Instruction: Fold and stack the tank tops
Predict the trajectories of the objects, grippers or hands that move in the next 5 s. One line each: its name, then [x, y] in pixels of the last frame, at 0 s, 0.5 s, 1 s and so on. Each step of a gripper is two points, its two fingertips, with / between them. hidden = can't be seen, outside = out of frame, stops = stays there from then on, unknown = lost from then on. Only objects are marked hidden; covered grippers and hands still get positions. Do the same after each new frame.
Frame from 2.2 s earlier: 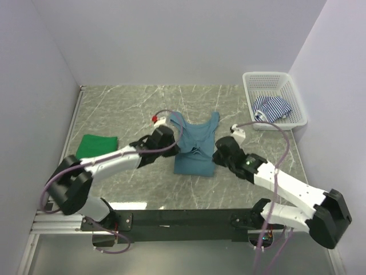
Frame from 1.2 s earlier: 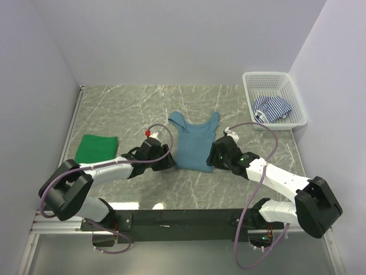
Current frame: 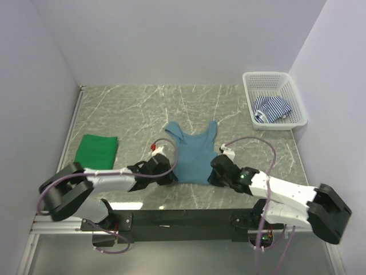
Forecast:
blue tank top: [193, 155] [191, 174] [192, 174] [192, 174] [193, 174] [193, 174] stops
robot's left gripper: [177, 179]/[177, 179] [165, 189]/[170, 188] [146, 154]/[146, 154] [162, 142]/[162, 142] [172, 138]/[172, 138] [178, 135]/[178, 135] [182, 136]/[182, 136] [180, 129]/[181, 128] [174, 151]/[174, 151] [175, 152]/[176, 151] [176, 147]/[177, 147]
robot's right gripper: [209, 180]/[209, 180] [206, 201]/[214, 201] [193, 158]/[200, 158] [174, 148]/[182, 145] [171, 146]/[179, 142] [180, 140]/[186, 138] [185, 139]/[190, 139] [187, 138]/[190, 138] [189, 137]/[191, 137] [191, 136]/[194, 137] [186, 130]/[190, 132]

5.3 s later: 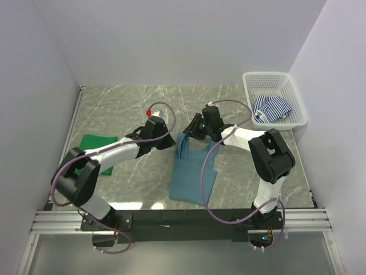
robot's left gripper: [174, 143]/[175, 143] [176, 168]/[177, 168] [175, 183]/[175, 183] [175, 183]/[175, 183] [173, 183]/[174, 183] [187, 168]/[188, 168] [197, 184]/[198, 184] [203, 193]/[204, 193] [204, 195]/[204, 196] [206, 196]/[206, 196] [207, 196]/[207, 196]
robot's right gripper: [184, 132]/[188, 134] [183, 133]/[185, 134] [185, 136]/[185, 136] [192, 133]/[192, 133] [191, 130]/[195, 132] [204, 122]/[210, 124] [213, 136]/[218, 137] [213, 140]/[218, 140] [211, 140]/[216, 140] [210, 137]/[210, 137] [205, 137]/[209, 137]

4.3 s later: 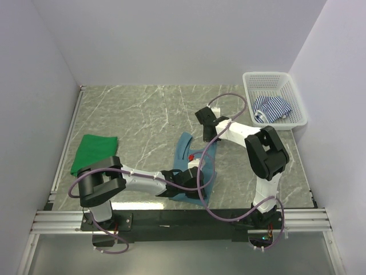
blue tank top: [194, 171] [194, 171] [194, 169] [192, 162] [188, 157] [188, 157] [188, 157] [188, 157] [188, 160] [184, 175] [182, 167]
robot's left gripper: [205, 196]/[206, 196] [207, 196]/[207, 196] [206, 194]/[207, 194] [207, 172]/[208, 172] [199, 164]/[202, 163] [178, 180]/[184, 178] [175, 189]/[182, 185] [178, 186]/[182, 183] [177, 185]/[177, 185] [173, 204]/[173, 204] [166, 180]/[166, 180]
robot's right gripper: [212, 140]/[212, 140] [208, 135]/[208, 135] [202, 136]/[211, 136] [200, 120]/[211, 121] [213, 127]/[224, 130] [212, 166]/[222, 169] [209, 172]/[217, 176] [211, 174]/[214, 175] [211, 178]/[211, 178] [205, 195]/[205, 195] [205, 173]/[205, 173]

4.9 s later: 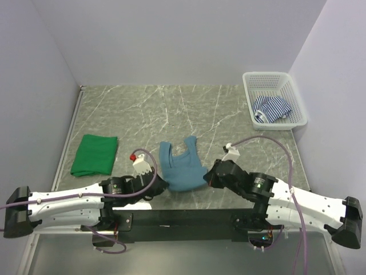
blue tank top: [182, 168] [178, 155] [175, 143] [175, 143] [177, 144] [179, 142] [170, 145] [151, 145] [128, 145] [106, 145] [101, 149]
robot's left gripper: [168, 184]/[168, 184] [161, 145]/[161, 145] [150, 131]/[158, 125] [148, 153]/[157, 145] [154, 152]/[162, 145] [163, 146]/[169, 141] [159, 145]/[159, 145] [128, 144]/[128, 144] [103, 138]/[103, 138] [90, 134]/[90, 134] [79, 143]/[89, 141]
robot's right gripper: [205, 176]/[205, 176] [201, 142]/[201, 142] [194, 126]/[202, 128] [186, 145]/[194, 145] [194, 151]/[195, 151] [195, 150]/[195, 150] [192, 149]/[197, 149] [192, 145]/[198, 145] stops

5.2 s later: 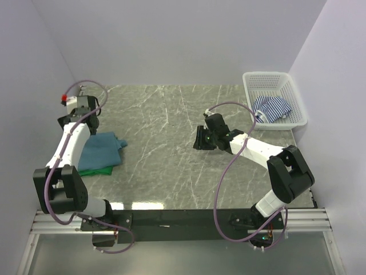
navy and white striped tank top: [271, 109] [271, 109] [271, 109] [271, 109] [271, 109] [271, 110] [266, 109] [253, 106] [240, 103] [209, 124] [183, 153]
robot's left gripper: [69, 140]/[83, 134] [94, 134]/[109, 124] [146, 141]/[164, 139] [160, 145]/[177, 146] [160, 147]/[177, 149] [160, 147]/[177, 149] [160, 147]/[177, 148] [160, 146]/[177, 148] [151, 140]/[167, 140] [147, 136]/[161, 135] [146, 139]/[163, 136]
robot's right gripper: [194, 147]/[200, 147] [199, 144]/[204, 145] [238, 95]/[247, 101] [265, 94]/[272, 102] [260, 104]/[267, 111] [262, 110]/[262, 110] [270, 101]/[270, 101] [273, 83]/[273, 83] [238, 60]/[238, 60] [205, 100]/[205, 100] [208, 92]/[214, 93]

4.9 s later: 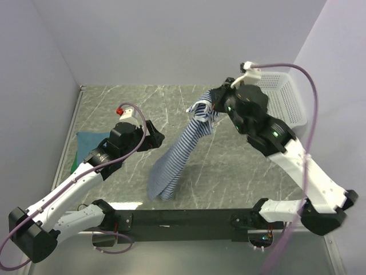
navy and white striped tank top: [180, 150] [191, 158] [191, 156] [192, 156] [195, 156] [193, 157] [195, 154] [201, 142] [200, 133] [191, 95] [182, 111]
robot's left gripper: [147, 139]/[163, 136] [155, 155]/[167, 154] [162, 188]/[176, 191] [161, 189]/[173, 192] [169, 187]/[169, 187] [155, 161]/[155, 161] [148, 170]/[148, 170] [136, 123]/[136, 123] [133, 101]/[133, 101] [141, 51]/[141, 51] [138, 114]/[138, 114]
robot's right gripper: [211, 91]/[212, 91] [208, 134]/[217, 136] [191, 187]/[199, 186] [185, 191]/[193, 191] [196, 192]/[196, 192] [218, 177]/[218, 177] [226, 168]/[226, 168] [251, 115]/[251, 115] [248, 88]/[248, 88] [227, 44]/[227, 44] [229, 124]/[229, 124]

